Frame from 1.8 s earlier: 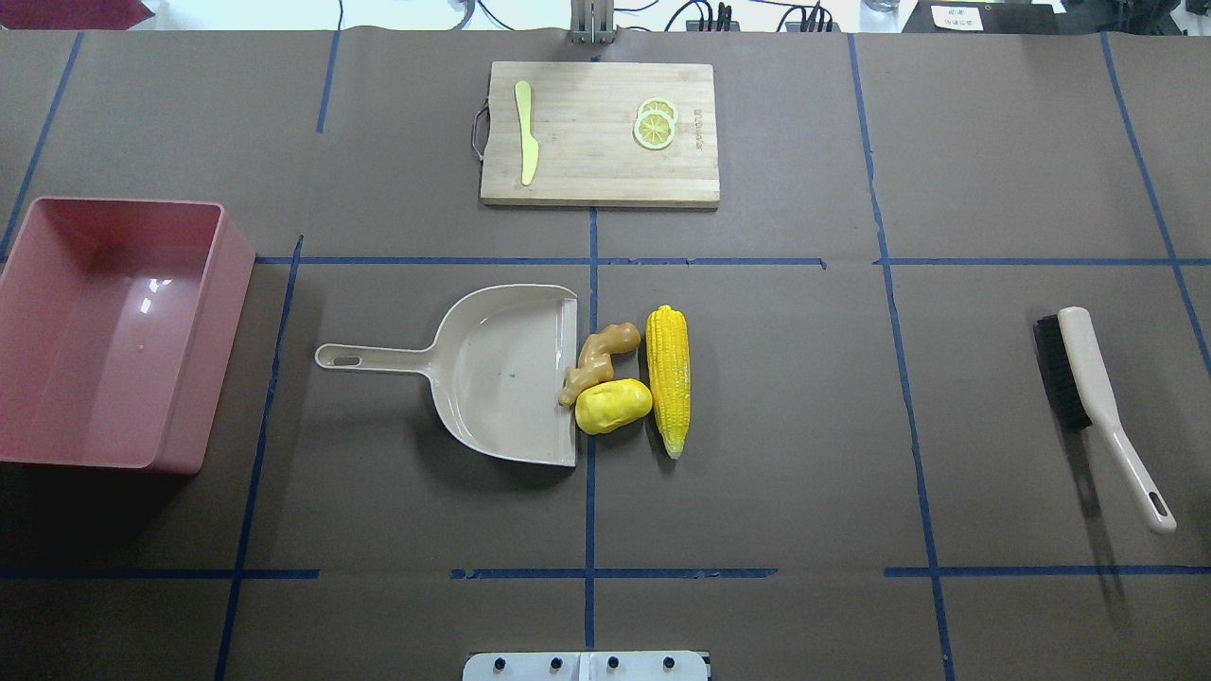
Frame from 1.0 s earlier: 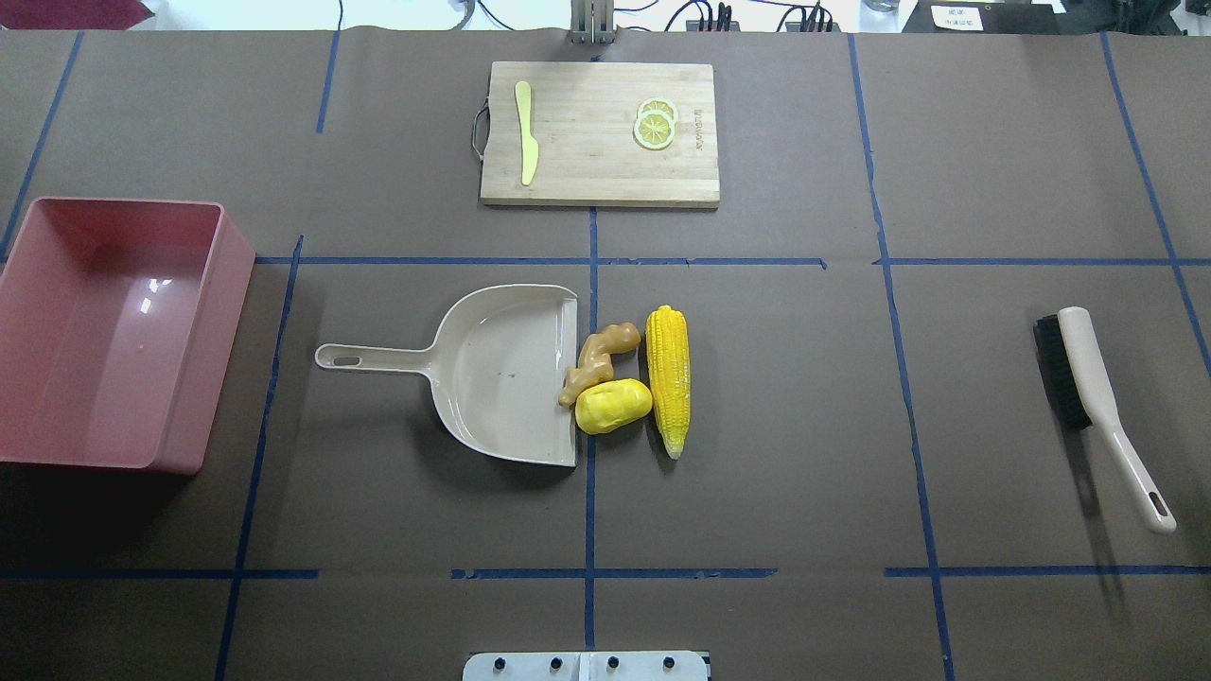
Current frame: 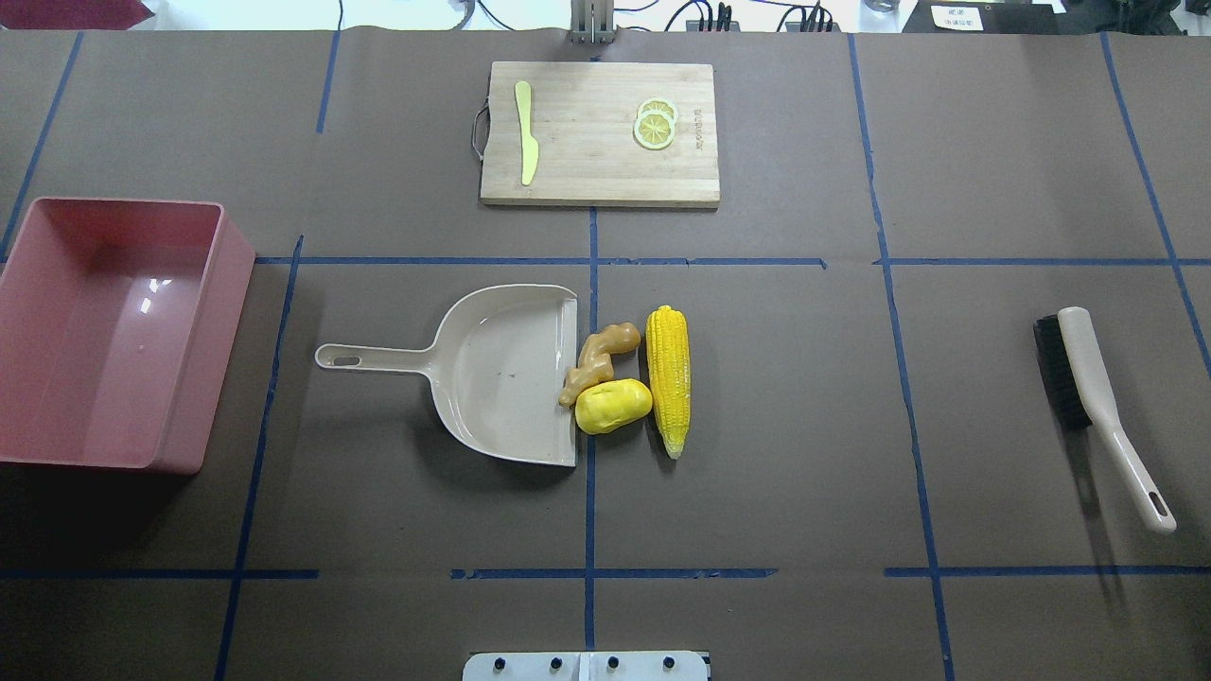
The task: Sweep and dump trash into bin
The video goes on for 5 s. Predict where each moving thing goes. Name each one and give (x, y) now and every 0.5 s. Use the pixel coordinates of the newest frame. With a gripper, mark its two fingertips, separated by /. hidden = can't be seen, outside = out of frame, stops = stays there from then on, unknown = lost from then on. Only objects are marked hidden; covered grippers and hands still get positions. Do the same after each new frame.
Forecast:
hand brush with black bristles: (1094, 401) (1094, 401) (1094, 401) (1094, 401) (1083, 400) (1051, 397) (1020, 394) (975, 392) (894, 381) (842, 374) (814, 377)
robot's left gripper: outside (133, 231)/(172, 274) (262, 247)/(299, 296) (278, 251)/(315, 301) (284, 254)/(321, 304) (291, 256)/(328, 307) (318, 269)/(342, 328) (353, 290)/(359, 356) (389, 315)/(392, 383) (390, 337)/(391, 398) (387, 351)/(386, 375)
robot's right gripper: outside outside (1147, 409)/outside (1094, 451)/(1170, 456) (1073, 476)/(1148, 479) (1086, 483)/(1137, 485) (1074, 479)/(1095, 479) (986, 480)/(1005, 477) (912, 473)/(930, 470) (844, 459)/(864, 457) (824, 460)/(844, 458)

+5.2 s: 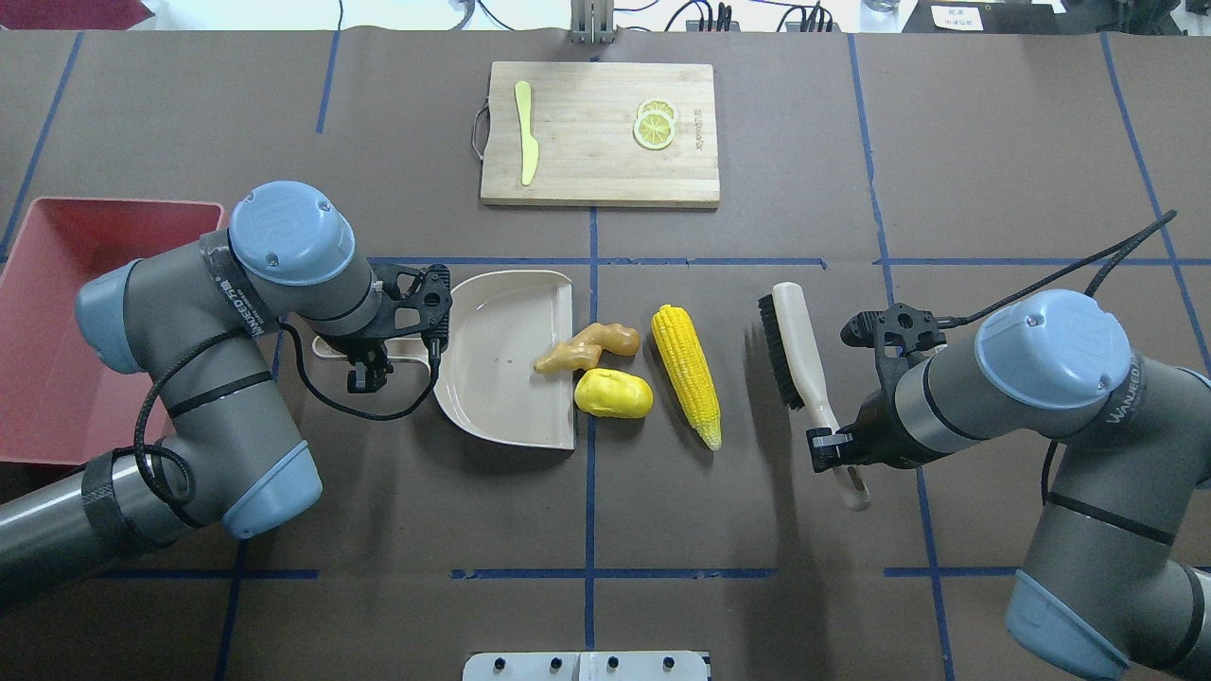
beige dustpan: (479, 358) (477, 356) (491, 357) (508, 358) (524, 359) (540, 358) (549, 354) (565, 339) (514, 262) (351, 209) (172, 172)
hand brush with black bristles: (804, 378) (776, 377) (740, 387) (703, 398) (666, 410) (641, 409) (652, 375) (694, 334) (862, 315) (969, 336) (1053, 362)
yellow corn cob: (687, 375) (672, 380) (655, 381) (639, 381) (622, 382) (596, 380) (599, 375) (605, 358) (562, 276) (411, 220) (240, 181)
tan ginger root: (588, 348) (587, 348) (577, 353) (567, 358) (557, 364) (547, 335) (550, 328) (552, 312) (504, 241) (340, 195) (161, 162)
lumpy yellow potato: (613, 393) (613, 393) (600, 399) (584, 406) (569, 413) (555, 405) (556, 402) (564, 386) (524, 315) (370, 266) (195, 232)
robot's left gripper: (385, 345)/(383, 368) (381, 336)/(379, 360) (388, 336)/(386, 360) (401, 336)/(399, 360) (428, 343)/(426, 367) (452, 346)/(451, 371) (459, 346)/(459, 370) (462, 337)/(464, 361) (418, 282)/(422, 307) (262, 224)/(271, 250) (35, 216)/(44, 242)
robot's right gripper: (812, 463)/(832, 461) (775, 462)/(796, 461) (741, 489)/(761, 489) (703, 510)/(724, 509) (661, 505)/(682, 504) (637, 500)/(658, 499) (644, 472)/(666, 471) (686, 419)/(708, 421) (850, 399)/(873, 403) (981, 422)/(1005, 424) (1051, 451)/(1073, 453)

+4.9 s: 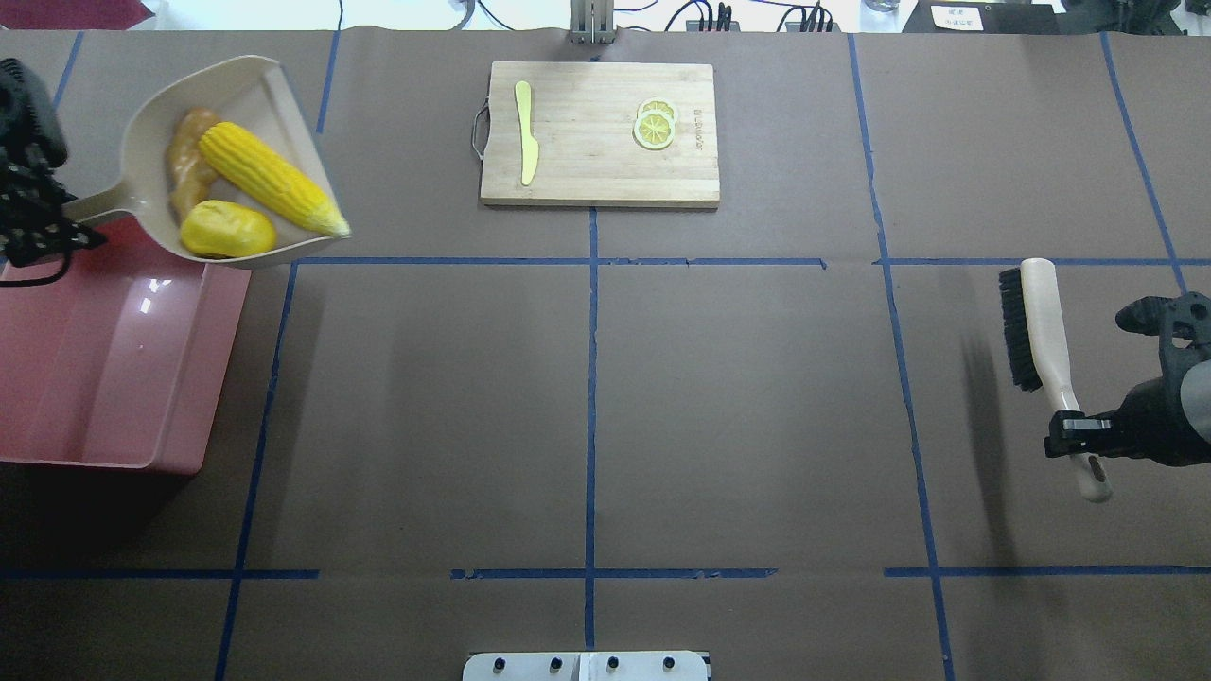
beige dustpan: (201, 168) (39, 187) (9, 213) (5, 191) (6, 155) (31, 146) (69, 142) (276, 257) (401, 378) (459, 411) (473, 412)
hand brush with black bristles: (1048, 359) (1077, 373) (1080, 375) (1075, 371) (1068, 367) (1059, 363) (1047, 358) (1024, 346) stops
yellow corn cob: (272, 178) (89, 198) (17, 274) (72, 301) (158, 308) (179, 301) (197, 295) (197, 295) (197, 295) hidden (197, 295)
tan ginger root: (189, 161) (27, 166) hidden hidden (80, 283) (109, 300) (134, 316) (134, 316) hidden (134, 316) (134, 316)
lumpy yellow potato: (227, 229) (43, 247) hidden hidden (89, 356) (118, 369) (144, 380) (144, 380) (144, 380) hidden hidden
robot's left gripper: (80, 215)/(90, 240) outside outside outside outside outside outside (159, 227)/(153, 255) (303, 353)/(299, 380) (362, 387)/(359, 413) (379, 387)/(376, 413)
robot's right gripper: (1044, 448)/(1067, 450) (1074, 460)/(1096, 462) (1078, 462)/(1100, 464) (1074, 458)/(1095, 461) (1066, 454)/(1087, 456) (1059, 452)/(1080, 454) (1045, 444)/(1066, 446) (1020, 432)/(1040, 434) (1010, 425)/(1030, 428) stops

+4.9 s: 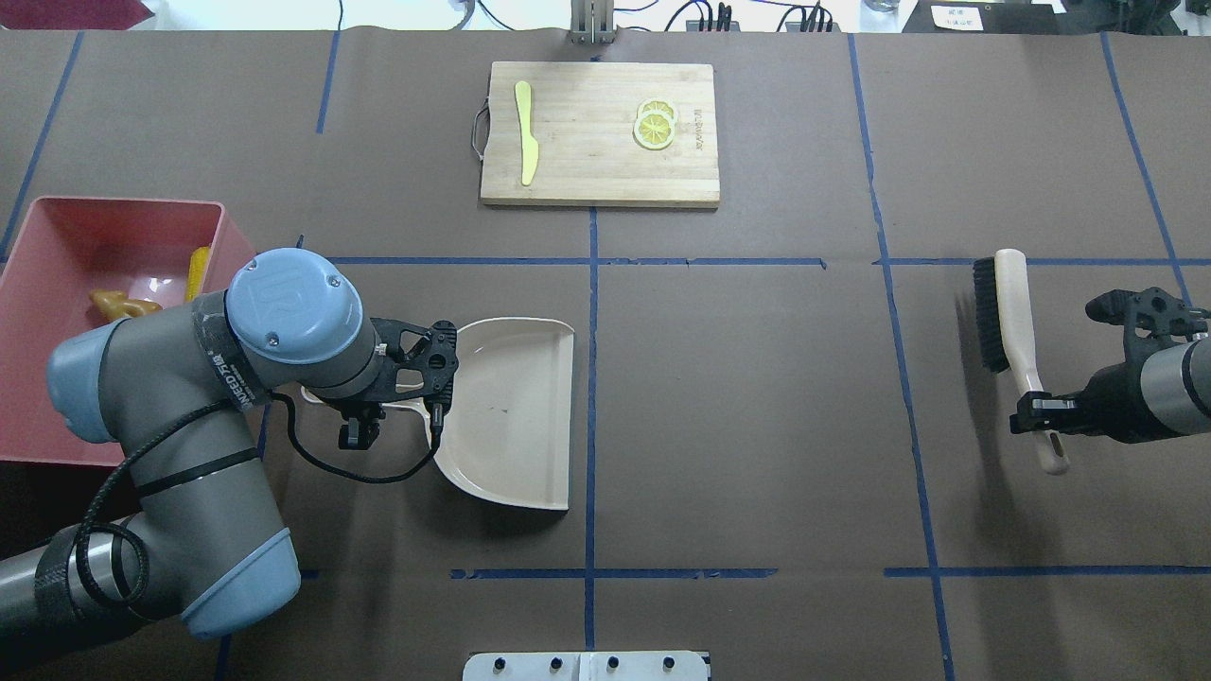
hand brush with black bristles: (1014, 342) (1022, 348) (1031, 354) (1059, 381) (1108, 414) (1133, 413) (1132, 406) stops
robot's left gripper: (377, 388)/(374, 413) (382, 377)/(378, 416) (348, 311)/(343, 390) (214, 221)/(224, 302) (157, 195)/(174, 276) (156, 197)/(174, 276) (156, 199)/(174, 279) (157, 200)/(175, 279) (95, 183)/(122, 261) outside outside
robot's right gripper: (1009, 425)/(1028, 427) (1007, 424)/(1026, 427) (1011, 428)/(1030, 430) (1060, 465)/(1081, 468) (1121, 503)/(1142, 505) (1151, 494)/(1172, 494) (1147, 488)/(1168, 488) (1134, 483)/(1177, 483) (1158, 440)/outside outside outside

